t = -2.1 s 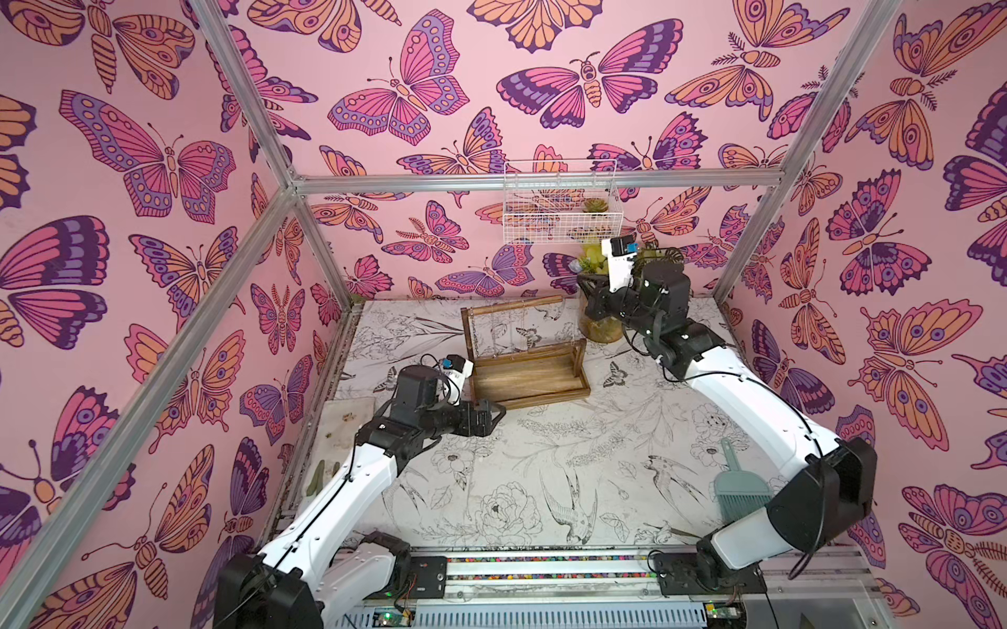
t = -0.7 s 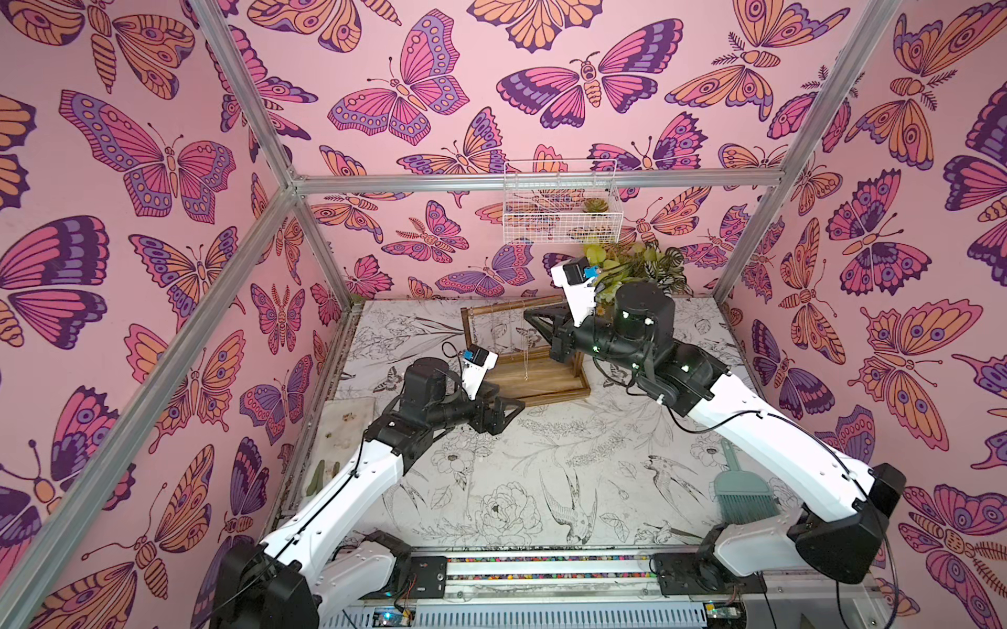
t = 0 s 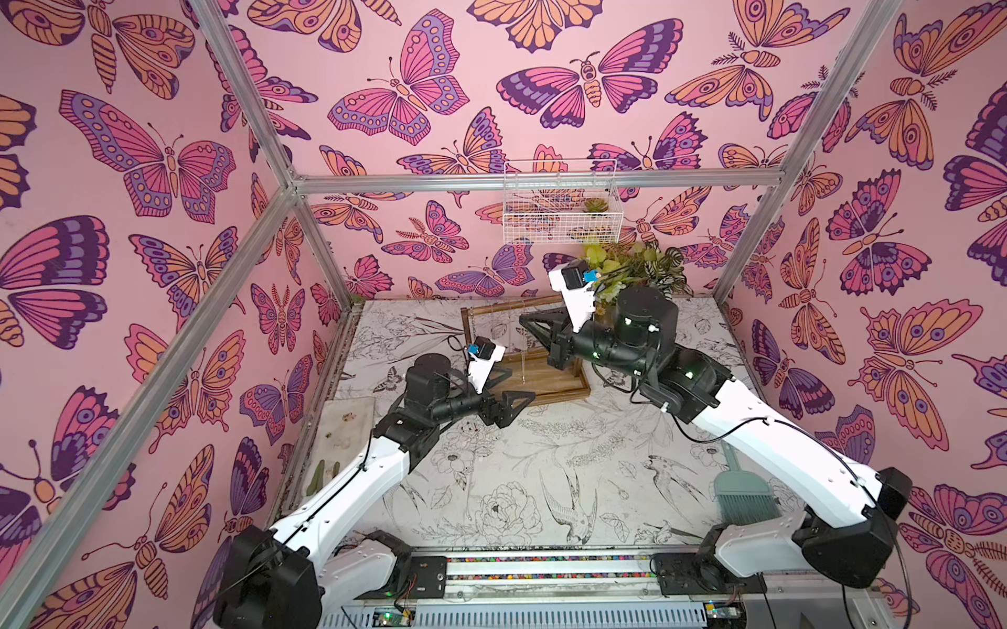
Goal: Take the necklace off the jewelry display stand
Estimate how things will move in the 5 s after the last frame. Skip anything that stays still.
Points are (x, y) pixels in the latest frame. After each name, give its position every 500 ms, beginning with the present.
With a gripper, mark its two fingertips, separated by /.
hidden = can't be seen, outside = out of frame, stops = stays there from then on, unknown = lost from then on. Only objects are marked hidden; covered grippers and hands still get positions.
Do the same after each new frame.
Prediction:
thin chain necklace: (522, 354) (523, 352) (529, 349) (529, 348) (529, 348) (530, 348) (529, 351) (518, 381) (510, 406) (505, 423) (501, 436)
robot's left gripper: (512, 373)/(535, 396) (526, 368)/(543, 389) (531, 373)/(540, 384) (533, 375)/(540, 383) (534, 376)/(538, 380) (535, 377)/(536, 379) (531, 385)/(532, 386) (522, 410)/(523, 411) (511, 444)/(512, 445) (503, 460)/(505, 461) (498, 475)/(500, 476)
robot's right gripper: (520, 319)/(521, 318) (520, 318)/(521, 317) (526, 314)/(527, 313) (527, 313)/(528, 312) (528, 312)/(529, 312) (528, 312)/(529, 311) (527, 316)/(527, 315) (515, 348)/(515, 347) (510, 364)/(510, 364) (505, 383)/(505, 382) (501, 402)/(501, 402)

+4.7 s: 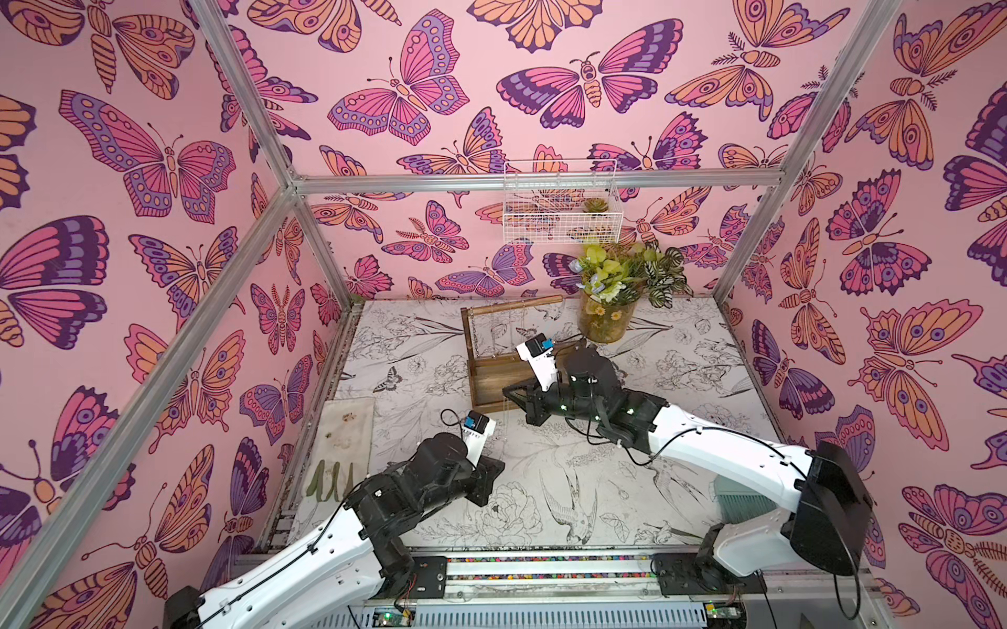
thin chain necklace: (504, 429) (499, 441) (494, 452) (491, 462) (489, 469) stops
robot's left gripper: (501, 464)/(503, 465) (496, 480)/(498, 480) (490, 493)/(492, 494) (486, 502)/(488, 502) (483, 511)/(485, 511) (485, 512)/(487, 512) (487, 512)/(489, 512) (486, 513)/(488, 513) (486, 514)/(488, 515) (483, 515)/(492, 516) (474, 508)/(496, 511)
robot's right gripper: (503, 392)/(504, 391) (499, 407)/(500, 407) (495, 419)/(496, 419) (493, 428)/(494, 428) (493, 435)/(494, 435) (489, 434)/(490, 433) (489, 436)/(490, 435) (490, 439)/(491, 439) (490, 440)/(494, 438) (490, 438)/(496, 435) (489, 436)/(499, 431)

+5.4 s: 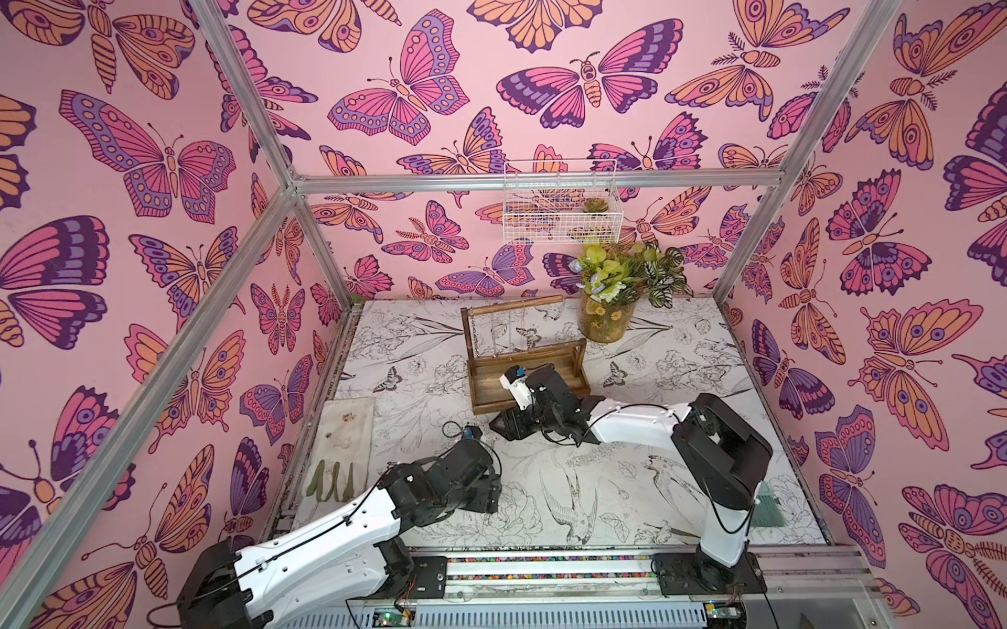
thin gold chain necklace: (521, 330) (521, 330) (521, 330) (521, 330) (521, 330) (521, 330) (521, 331) (524, 334) (531, 335) (546, 335) (557, 334)
robot's left gripper: (467, 483)/(500, 488) (455, 434)/(494, 435) (457, 408)/(493, 407) stops
robot's right gripper: (490, 426)/(507, 418) (522, 376)/(540, 371) (529, 335)/(545, 331) (522, 320)/(535, 316) (519, 319)/(529, 316) (515, 313)/(519, 312) (518, 312)/(519, 312) (522, 311)/(524, 310) (531, 310)/(532, 309) (546, 309)/(547, 308) (562, 304)/(563, 304)

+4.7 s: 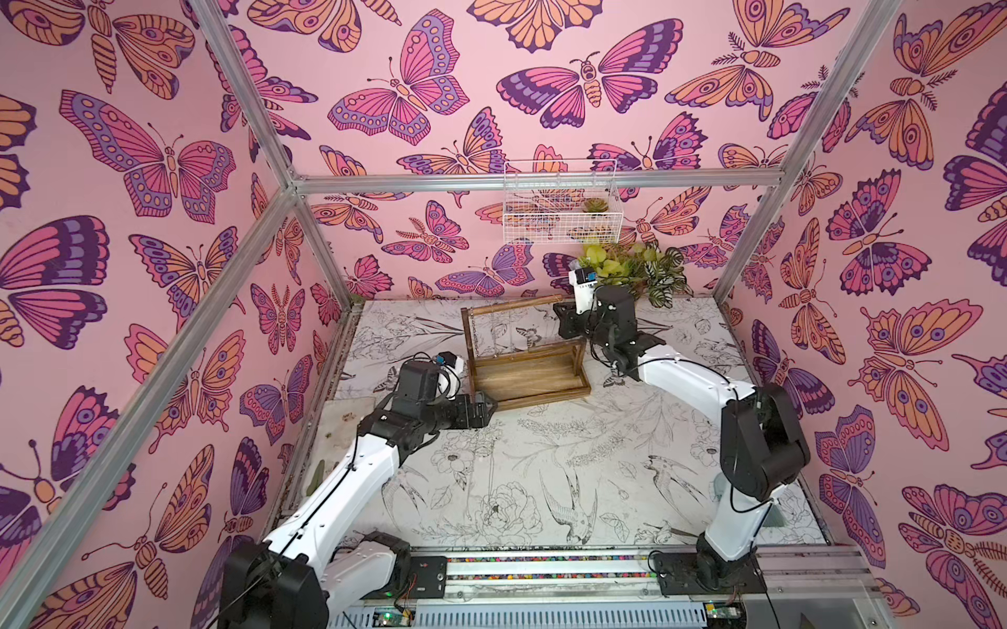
robot's left gripper: (462, 406)/(496, 405) (462, 405)/(497, 403) (466, 405)/(500, 405) (473, 403)/(507, 405) (489, 396)/(521, 402) (506, 386)/(536, 401) (523, 371)/(551, 393) (541, 366)/(560, 389) (551, 364)/(567, 384) (560, 373)/(566, 381) (564, 376)/(566, 379)
robot's right gripper: (554, 306)/(555, 306) (564, 305)/(566, 305) (568, 300)/(569, 300) (569, 289)/(570, 289) (566, 284)/(568, 284) (559, 290)/(560, 289) (550, 303)/(552, 302) (546, 312)/(547, 311) (549, 312)/(550, 311) stops

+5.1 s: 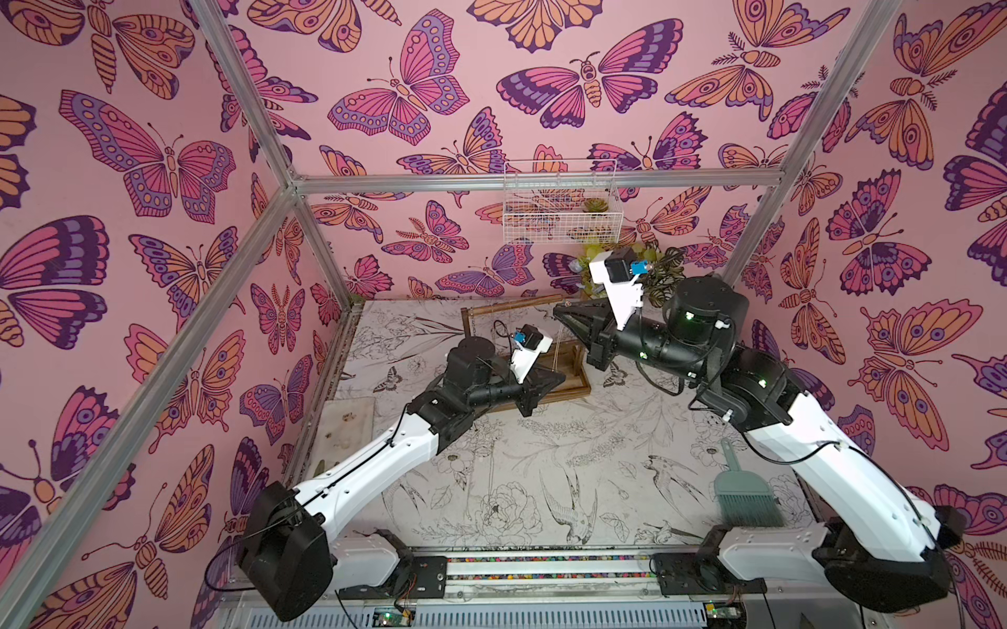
thin gold chain necklace: (557, 348) (555, 355) (547, 378) (539, 401) (531, 421) (524, 437) (519, 451) (515, 462) (512, 470) (511, 476) (510, 481)
robot's left gripper: (564, 377)/(566, 378) (559, 380)/(560, 381) (549, 409)/(551, 410) (543, 434)/(544, 435) (532, 457)/(534, 459) (524, 475)/(525, 476) (522, 482)/(523, 483) (519, 495)/(520, 496) (513, 505)/(515, 505) stops
robot's right gripper: (554, 311)/(555, 309) (551, 325)/(552, 323) (541, 342)/(543, 341) (533, 367)/(534, 366) (529, 383)/(530, 382) (520, 398)/(521, 397) (514, 412)/(515, 412) (511, 420)/(512, 419) (510, 426)/(511, 426) (510, 434)/(511, 433) (508, 437)/(509, 437)

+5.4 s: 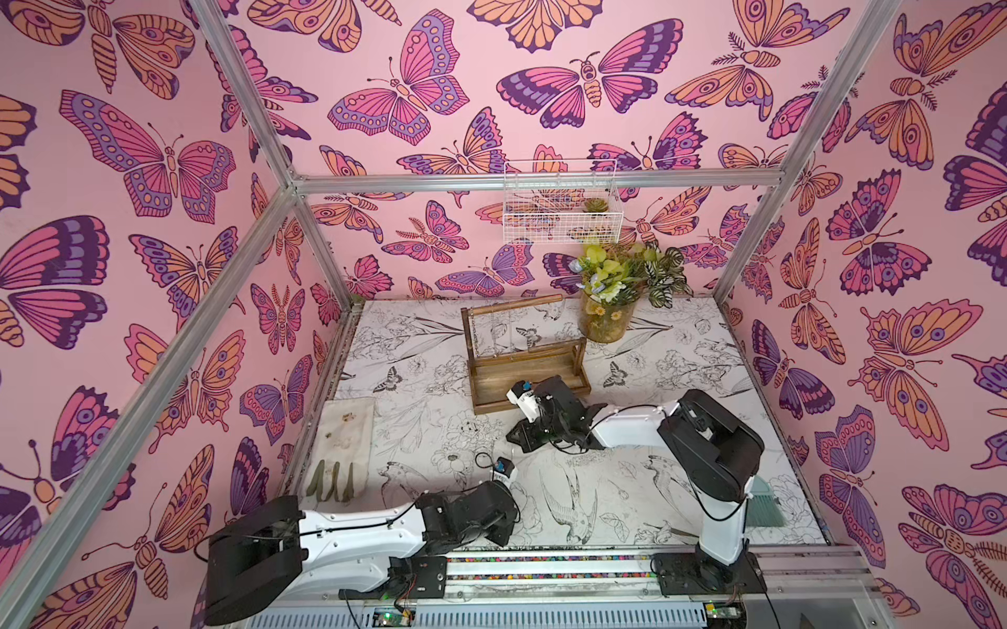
robot's left gripper: (511, 512)/(513, 513) (512, 512)/(514, 512) (513, 512)/(514, 513) (507, 510)/(521, 517) (499, 506)/(522, 518) (479, 450)/(519, 465) (465, 402)/(505, 410) (456, 395)/(496, 400) stops
robot's right gripper: (507, 439)/(508, 438) (508, 441)/(510, 440) (504, 443)/(513, 438) (502, 442)/(516, 435) (501, 436)/(518, 426) (507, 416)/(534, 403) (517, 378)/(546, 367) (522, 349)/(545, 341) (508, 322)/(526, 316) (506, 315)/(519, 311) (503, 316)/(510, 314)

